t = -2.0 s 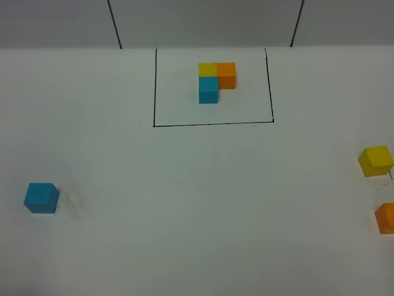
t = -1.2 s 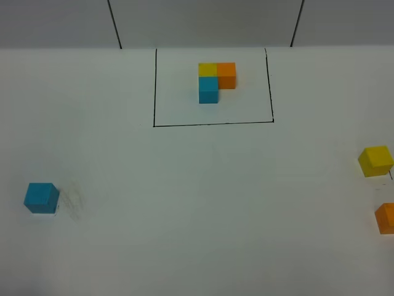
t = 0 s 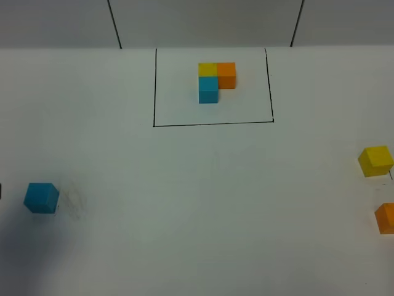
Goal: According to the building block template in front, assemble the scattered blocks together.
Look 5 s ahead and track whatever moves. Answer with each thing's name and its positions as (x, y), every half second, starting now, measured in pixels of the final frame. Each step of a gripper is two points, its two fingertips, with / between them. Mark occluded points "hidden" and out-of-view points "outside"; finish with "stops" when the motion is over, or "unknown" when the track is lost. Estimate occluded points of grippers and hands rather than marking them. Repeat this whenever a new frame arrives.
blue cube: (42, 198) (42, 198) (42, 198) (42, 198) (91, 154) (146, 179) (193, 202) (197, 202) stops
left gripper: outside (34, 181)/(38, 162) (53, 190)/(60, 171) (48, 203)/(53, 186) (83, 162)/(98, 143) (142, 191)/(150, 168) (193, 217)/(195, 190) (196, 219)/(198, 188) (173, 219)/(176, 174) (73, 185)/(88, 152) outside

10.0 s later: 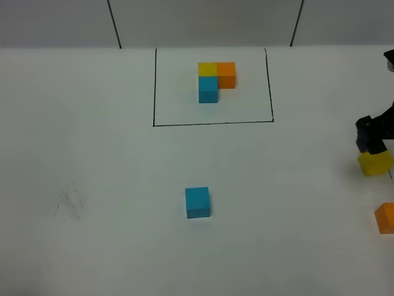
yellow cube: (376, 161) (376, 161) (376, 161) (376, 160) (331, 140) (245, 133) (203, 155) (193, 167) (196, 174) (198, 181) (198, 182)
right gripper: (361, 148)/(374, 152) (361, 153)/(374, 152) (355, 163)/(387, 153) (360, 164)/(389, 155) (319, 143)/(344, 138) (231, 135)/(260, 134) (188, 158)/(218, 156) (178, 170)/(208, 167) (180, 176)/(210, 174) (183, 183)/(213, 181) (178, 172)/(212, 168)

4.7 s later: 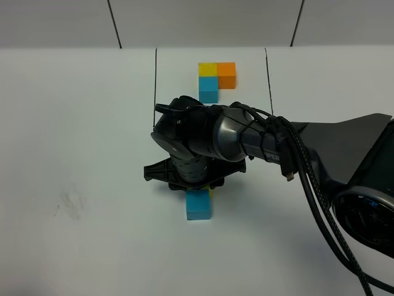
orange cube: hidden hidden (390, 218) (390, 218) (390, 218) (390, 218) (390, 218) (390, 218) (364, 208) (318, 189) (271, 170)
right gripper: (183, 186)/(214, 184) (175, 164)/(211, 159) (167, 142)/(208, 134) (218, 95)/(255, 85) outside (393, 194)/(392, 176) (386, 203)/(381, 185) (375, 217)/(366, 199) (349, 214)/(340, 195) (310, 198)/(304, 177) (271, 181)/(268, 159)

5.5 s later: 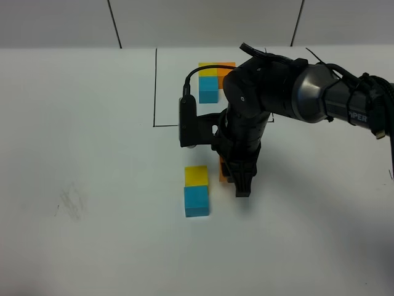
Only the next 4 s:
blue cube: (196, 201) (196, 201) (195, 201) (189, 200) (184, 195) stops
yellow cube: (196, 180) (196, 180) (196, 180) (191, 179) (188, 175) stops
orange cube: (231, 168) (221, 172) (219, 179) (214, 181) (211, 178) stops
right gripper: (233, 179)/(231, 156) (223, 183)/(221, 160) (220, 190)/(220, 166) (215, 193)/(217, 168) (230, 195)/(237, 154) outside outside outside outside

